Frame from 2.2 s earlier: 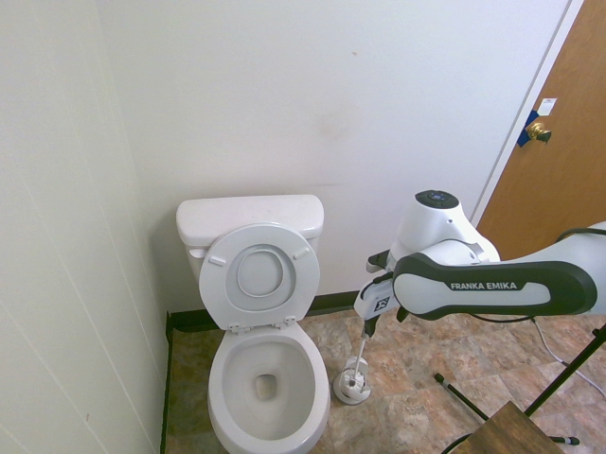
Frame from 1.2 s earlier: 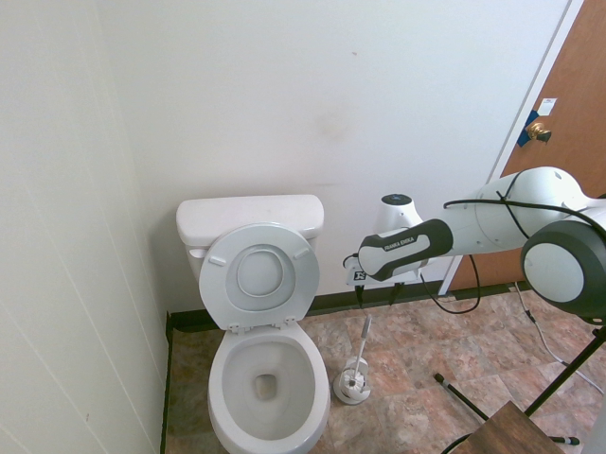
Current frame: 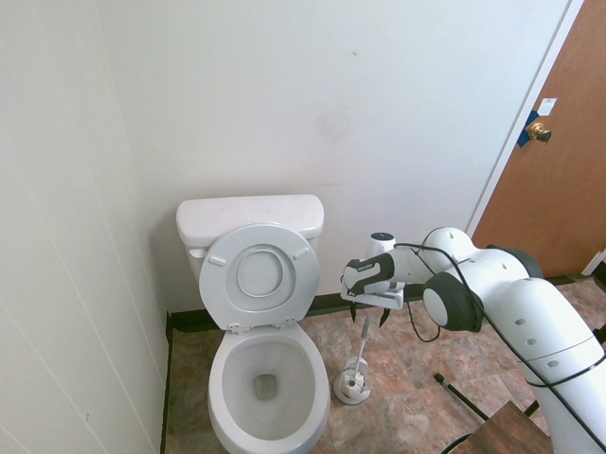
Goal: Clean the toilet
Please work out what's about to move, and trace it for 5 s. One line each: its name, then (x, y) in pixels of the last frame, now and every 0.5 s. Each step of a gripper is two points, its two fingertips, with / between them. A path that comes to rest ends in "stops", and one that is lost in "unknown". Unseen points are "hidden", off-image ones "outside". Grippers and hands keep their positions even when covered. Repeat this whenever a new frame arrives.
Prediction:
white toilet brush: (358, 361) (358, 361) (358, 361) (358, 360) (359, 359) (361, 361) (365, 363) (371, 357) (379, 343) (373, 334) (337, 339)
robot gripper: (354, 323)/(380, 328) (355, 326)/(377, 331) (357, 329)/(373, 332) (360, 330)/(369, 331) (362, 330)/(367, 331) (366, 335)/(371, 336) (372, 343)/(377, 344) (379, 339)/(385, 340) (389, 322)/(395, 323) (384, 312)/(391, 313) (350, 316)/(357, 317)

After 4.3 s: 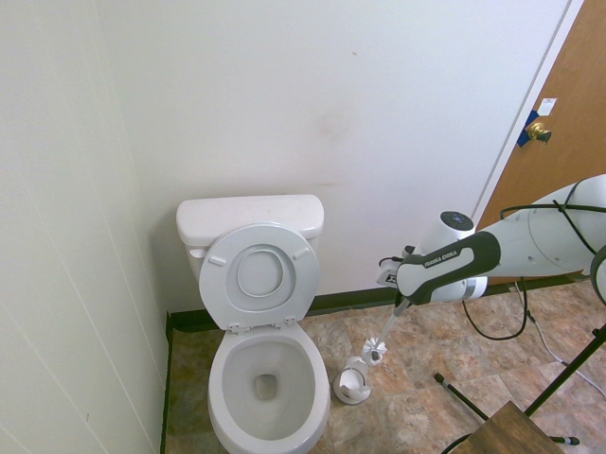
white toilet brush: (384, 333) (349, 337) (313, 342) (284, 342) (267, 349) (261, 349) (247, 350) (243, 355) (246, 372) (254, 392) (284, 391)
robot gripper: (396, 310)/(402, 312) (362, 314)/(369, 316) (327, 318)/(335, 320) (292, 323)/(300, 323) (267, 331)/(275, 330) (257, 332)/(265, 331) (240, 334)/(248, 333) (234, 340)/(242, 339) (236, 358)/(245, 356) (246, 379)/(254, 377) (279, 380)/(287, 378)

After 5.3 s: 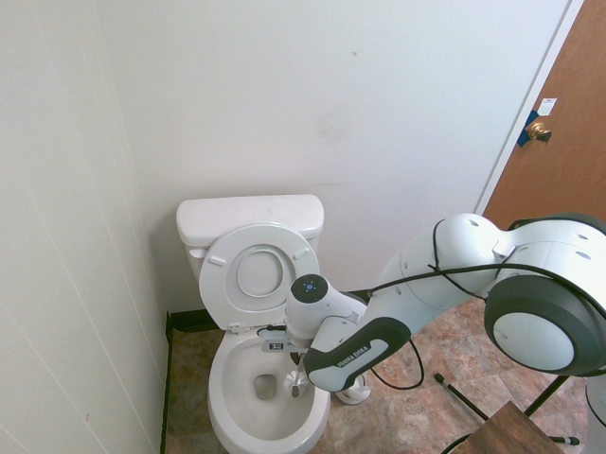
white toilet brush: (298, 368) (287, 359) (271, 378) (255, 398) (279, 364) (310, 327) (370, 314) (372, 331) (373, 347) (366, 354) (362, 360)
robot gripper: (297, 364)/(305, 361) (281, 344)/(290, 343) (263, 362)/(272, 361) (245, 384)/(254, 382) (274, 347)/(282, 346) (312, 308)/(321, 310) (377, 291)/(384, 293) (375, 308)/(382, 310) (373, 325)/(381, 327) (366, 333)/(373, 335) (363, 339)/(369, 340)

